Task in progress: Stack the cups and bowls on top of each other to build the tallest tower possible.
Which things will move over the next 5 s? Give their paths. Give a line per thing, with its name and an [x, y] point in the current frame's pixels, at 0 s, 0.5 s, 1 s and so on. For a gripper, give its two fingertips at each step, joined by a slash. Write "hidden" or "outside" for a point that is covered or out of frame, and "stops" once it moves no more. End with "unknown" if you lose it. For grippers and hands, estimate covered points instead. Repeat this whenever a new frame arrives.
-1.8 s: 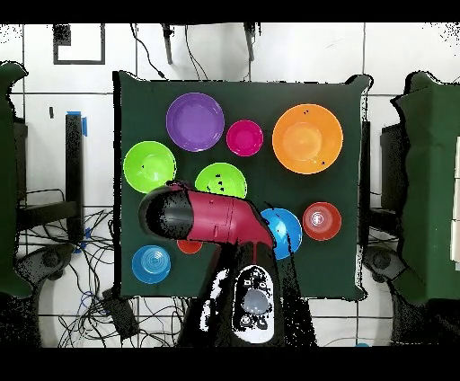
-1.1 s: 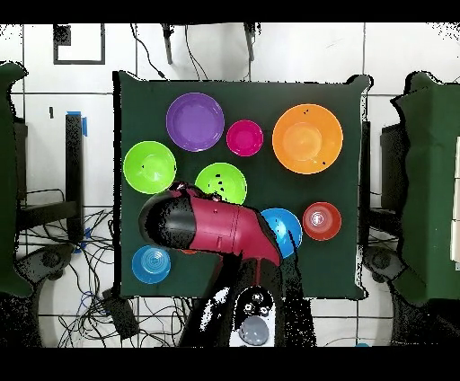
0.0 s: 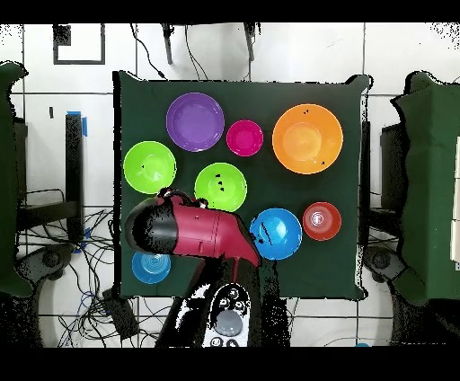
gripper: [185, 194]/[200, 199] [183, 191]/[198, 196] [188, 191]/[202, 197] [189, 195]/[202, 200] [188, 195]/[202, 200] [187, 195]/[201, 200] [177, 194]/[191, 199] [172, 198]/[185, 205] [180, 204]/[193, 211] [180, 208]/[193, 215] [175, 212]/[187, 219]

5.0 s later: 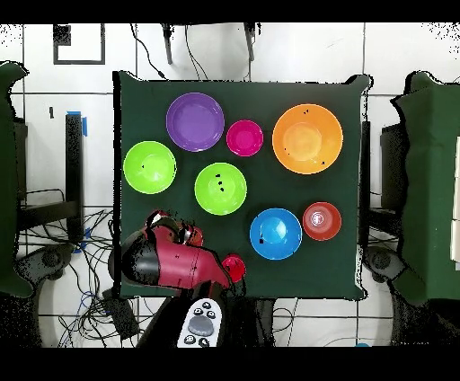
gripper: [175, 212]/[187, 219] [174, 216]/[187, 223] [178, 223]/[190, 230] [180, 228]/[192, 235] [180, 227]/[192, 234] [178, 223]/[190, 230] [179, 224]/[191, 231] [179, 220]/[191, 227] [182, 218]/[194, 225] [192, 222]/[192, 222] [192, 222]/[192, 222]

